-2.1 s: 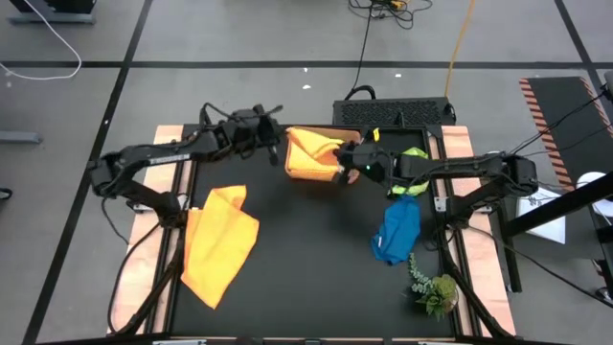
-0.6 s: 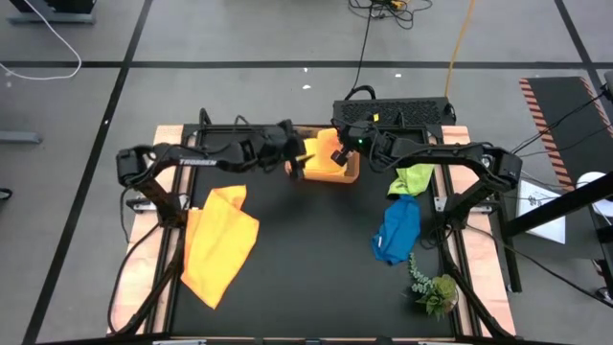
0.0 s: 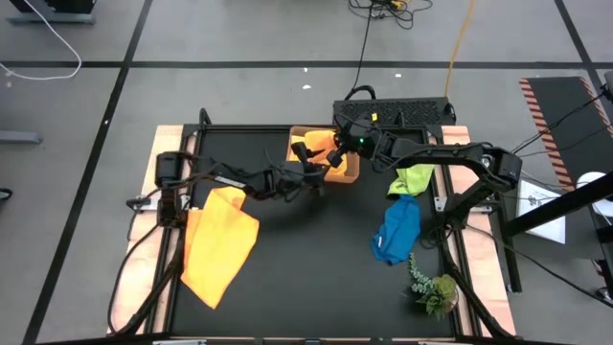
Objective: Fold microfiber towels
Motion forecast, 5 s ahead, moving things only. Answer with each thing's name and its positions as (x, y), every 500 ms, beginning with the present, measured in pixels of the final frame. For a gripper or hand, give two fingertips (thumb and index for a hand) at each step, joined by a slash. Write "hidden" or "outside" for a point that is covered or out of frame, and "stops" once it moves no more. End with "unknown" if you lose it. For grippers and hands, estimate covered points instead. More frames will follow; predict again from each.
orange microfiber towel: (319, 150) (318, 150) (317, 150) (316, 148) (315, 146) (315, 140) (316, 137) (316, 134) (316, 131) (312, 128) (319, 129)
left gripper: (324, 150)/(331, 166) (332, 149)/(338, 161) (329, 150)/(338, 156) (318, 143)/(322, 147) (307, 136)/(307, 139) (306, 123)/(305, 126) (307, 118)/(306, 121) (309, 114)/(308, 117) (308, 110)/(307, 113) (299, 109)/(298, 112) (302, 114)/(301, 117)
right gripper: (334, 138)/(334, 141) (333, 138)/(333, 141) (334, 141)/(334, 144) (333, 141)/(333, 144) (332, 141)/(332, 144) (331, 135)/(331, 138) (333, 139)/(333, 142) (334, 143)/(334, 146) (336, 145)/(336, 148) (340, 135)/(340, 138) (344, 123)/(344, 126)
hand on the left: outside outside outside outside (260, 340)/(255, 331) (262, 334)/(259, 323) (264, 335)/(259, 323) (266, 336)/(260, 324) (266, 335)/(259, 323) (258, 329)/(251, 319) (262, 323)/(257, 315)

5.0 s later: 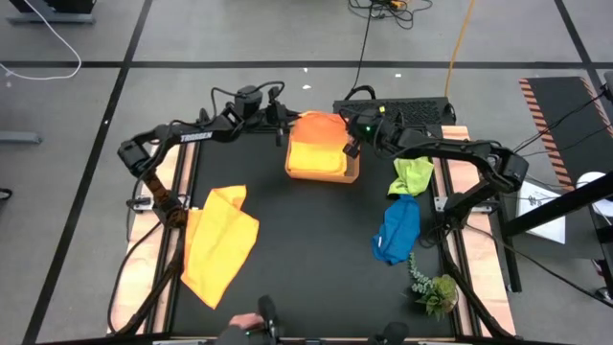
orange microfiber towel: (319, 129) (324, 128) (322, 129) (320, 131) (319, 132) (320, 133) (316, 135) (309, 141) (303, 146) stops
right gripper: (344, 123)/(344, 126) (345, 109)/(345, 112) (336, 107)/(337, 115) (337, 109)/(339, 126) (337, 109)/(338, 128) (334, 108)/(337, 124) (330, 111)/(331, 126) (319, 119)/(320, 134) (311, 127)/(310, 144) (315, 138)/(306, 155) (316, 141)/(308, 151)
hand on the left: (262, 323)/(257, 315) (267, 310)/(260, 303) (265, 309)/(256, 300) (266, 310)/(256, 302) (267, 311)/(257, 303) (266, 317)/(256, 307) (261, 329)/(253, 317) (253, 336)/(245, 326) (247, 341)/(239, 332) (244, 339)/(235, 331) (242, 339)/(232, 330)
hand on the right: outside (398, 343)/(403, 337) (394, 342)/(397, 336) (391, 339)/(395, 332) (389, 333)/(394, 324) (389, 328)/(395, 319) (386, 326)/(392, 317) outside outside outside outside

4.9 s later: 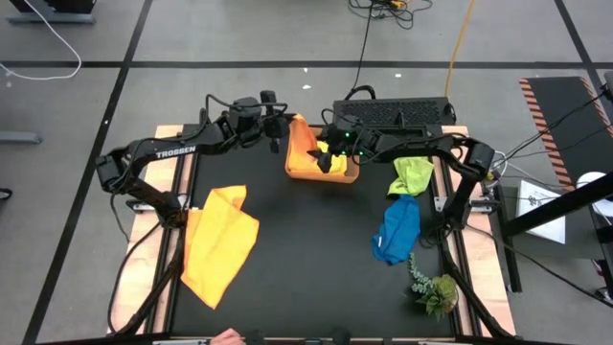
orange microfiber towel: (303, 146) (306, 139) (316, 140) (319, 154) (318, 160) (317, 166) (318, 166) (318, 164) (318, 158) (319, 149) (321, 150)
left gripper: (297, 115)/(297, 118) (295, 113)/(295, 116) (298, 120)/(298, 123) (304, 138)/(304, 141) (300, 144)/(300, 147) (296, 151)/(296, 154) (294, 152)/(294, 155) (294, 148)/(294, 151) (297, 142)/(293, 147) (301, 133)/(292, 143) (285, 144)/(280, 153)
right gripper: (315, 140)/(306, 152) (317, 143)/(316, 146) (337, 137)/(337, 140) (342, 151)/(342, 154) (340, 156)/(340, 159) (338, 160)/(338, 163) (336, 154)/(336, 157) (334, 145)/(334, 148) (334, 139)/(335, 144) (336, 133)/(338, 142) (338, 146)/(339, 156)
hand on the left: (241, 339)/(232, 331) (242, 337)/(235, 328) (256, 342)/(245, 334) outside outside outside outside outside outside (252, 342)/(254, 334) outside

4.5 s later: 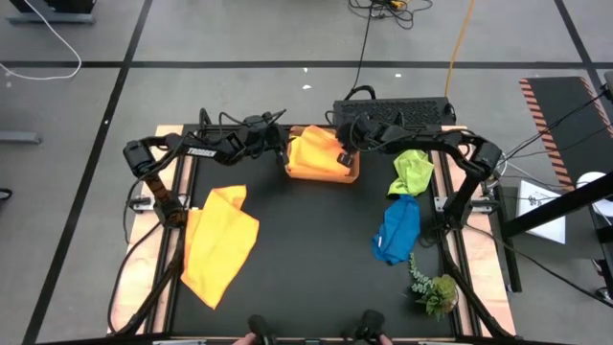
left gripper: (301, 133)/(292, 143) (285, 144)/(280, 153) (269, 155)/(268, 163) (256, 163)/(258, 171) (245, 157)/(247, 165) (238, 157)/(239, 165) (238, 157)/(239, 165) (238, 157)/(239, 165) (240, 159)/(241, 167) (242, 161)/(244, 169) (247, 168)/(249, 176)
right gripper: (336, 133)/(338, 142) (338, 146)/(339, 156) (340, 159)/(340, 170) (340, 170)/(340, 182) stops

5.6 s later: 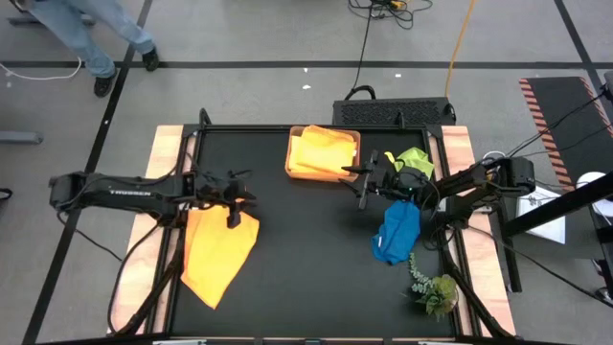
orange microfiber towel: (218, 244) (218, 244) (218, 244) (219, 244) (238, 239) (261, 226) (277, 211) (277, 211) (280, 205) (273, 198) (269, 194)
left gripper: (255, 196)/(255, 205) (256, 216)/(254, 225) (257, 216)/(253, 225) (257, 219)/(256, 224) (273, 209)/(272, 212) (287, 192)/(286, 195) (295, 175)/(294, 178) (296, 172)/(295, 175) (292, 163)/(292, 166) (274, 157)/(274, 159) (270, 161)/(270, 164)
right gripper: (341, 168)/(338, 179) (341, 168)/(338, 179) (341, 168)/(338, 179) (341, 168)/(338, 179) (338, 176)/(335, 189) (327, 191)/(326, 204) (313, 207)/(314, 218) (306, 213)/(306, 222) (306, 228)/(306, 231) (307, 230)/(308, 233) (312, 212)/(312, 218)

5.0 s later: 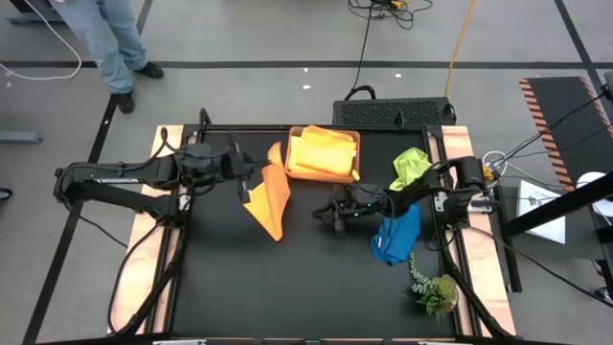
orange microfiber towel: (269, 194) (274, 203) (275, 204) (273, 201) (284, 204) (289, 231) (288, 236) (286, 237) (285, 238) (285, 242) (284, 245)
left gripper: (270, 161)/(270, 164) (281, 181)/(281, 184) (281, 176)/(281, 179) (268, 168)/(268, 170) (256, 166)/(256, 169) (249, 206)/(249, 208) (252, 192)/(252, 195) (255, 195)/(255, 198) (257, 207)/(257, 210) (255, 227)/(255, 230) (252, 237)/(252, 240)
right gripper: (312, 212)/(312, 218) (301, 204)/(303, 213) (304, 216)/(304, 218) (305, 215)/(305, 218) (324, 211)/(324, 214) (351, 233)/(351, 236) (337, 208)/(337, 211) (328, 213)/(328, 216) (322, 229)/(322, 231) (321, 248)/(321, 251) (321, 258)/(321, 261)

